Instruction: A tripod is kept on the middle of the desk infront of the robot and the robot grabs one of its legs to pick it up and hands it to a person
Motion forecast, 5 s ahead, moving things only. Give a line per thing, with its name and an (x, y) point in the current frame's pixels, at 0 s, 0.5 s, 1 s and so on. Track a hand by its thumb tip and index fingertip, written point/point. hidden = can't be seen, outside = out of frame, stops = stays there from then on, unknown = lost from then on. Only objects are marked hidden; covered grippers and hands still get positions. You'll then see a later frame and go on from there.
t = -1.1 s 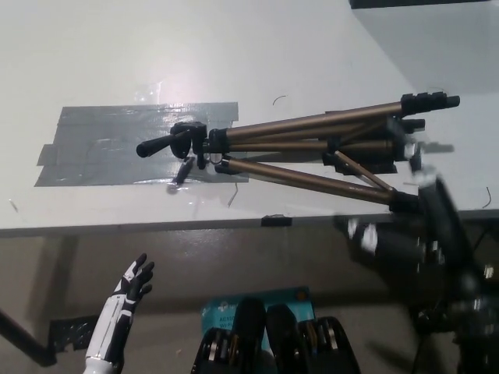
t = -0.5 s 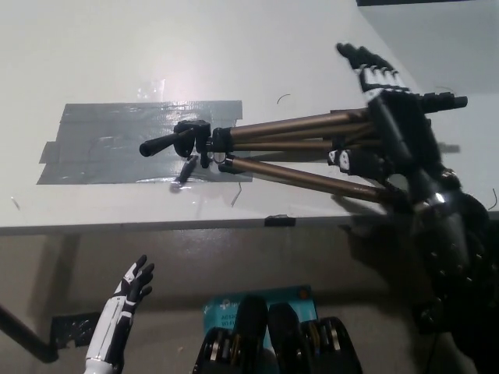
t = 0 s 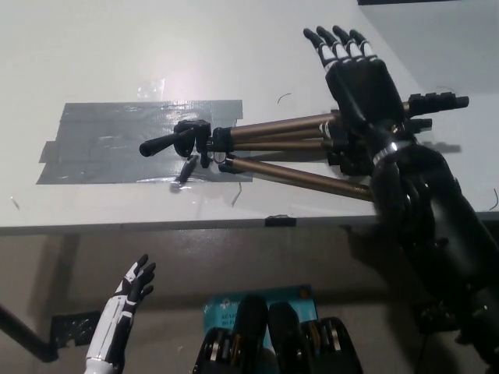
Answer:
bronze and black tripod: (310, 146) (310, 142) (310, 142) (310, 142) (310, 142) (309, 138) (313, 136) (306, 100) (300, 53) (286, 31) (264, 19)
left robot hand: (141, 276)/(146, 256) (143, 271)/(147, 252) (144, 265)/(149, 246) (145, 261)/(150, 241) (147, 258)/(152, 238) (147, 258)/(153, 239) (146, 256)/(153, 235) (147, 255)/(154, 234) (149, 261)/(157, 240) (152, 268)/(160, 247) (154, 275)/(165, 251)
right robot hand: (321, 129)/(305, 31) (323, 120)/(309, 25) (320, 114)/(309, 14) (322, 120)/(311, 21) (336, 148)/(325, 65) (334, 133)/(324, 78) (337, 130)/(325, 79) (332, 99)/(336, 27) (327, 55)/(343, 0) (316, 30)/(332, 0) (297, 12)/(313, 0)

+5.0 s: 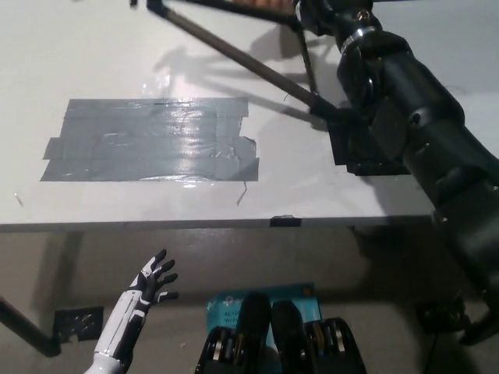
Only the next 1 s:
bronze and black tripod: (264, 19) (218, 2) hidden
right robot hand: (297, 12)/(313, 0) (271, 28)/(279, 0) (296, 94)/(287, 1)

